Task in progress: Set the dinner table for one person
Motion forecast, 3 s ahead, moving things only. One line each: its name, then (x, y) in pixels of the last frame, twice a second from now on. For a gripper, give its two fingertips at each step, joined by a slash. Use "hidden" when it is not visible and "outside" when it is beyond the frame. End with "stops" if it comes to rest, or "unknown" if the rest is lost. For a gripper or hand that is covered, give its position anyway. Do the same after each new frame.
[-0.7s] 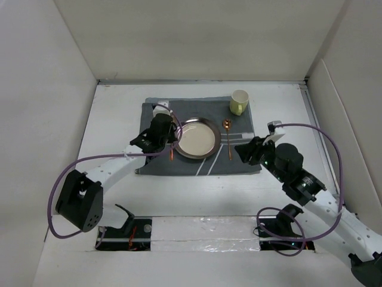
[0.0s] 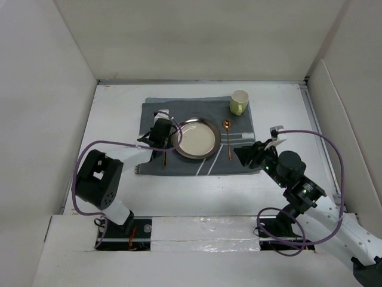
robot's left gripper: (165, 139)/(167, 139) (165, 135)/(167, 135) (163, 136)/(165, 136) (160, 138)/(165, 137) (148, 118)/(161, 115) (88, 138)/(105, 131) (80, 162)/(98, 153)
robot's right gripper: (234, 148)/(241, 147) (235, 148)/(241, 147) (235, 149)/(242, 148) (235, 148)/(242, 147) (238, 148)/(238, 148) (286, 129)/(296, 131) (289, 137)/(300, 143)

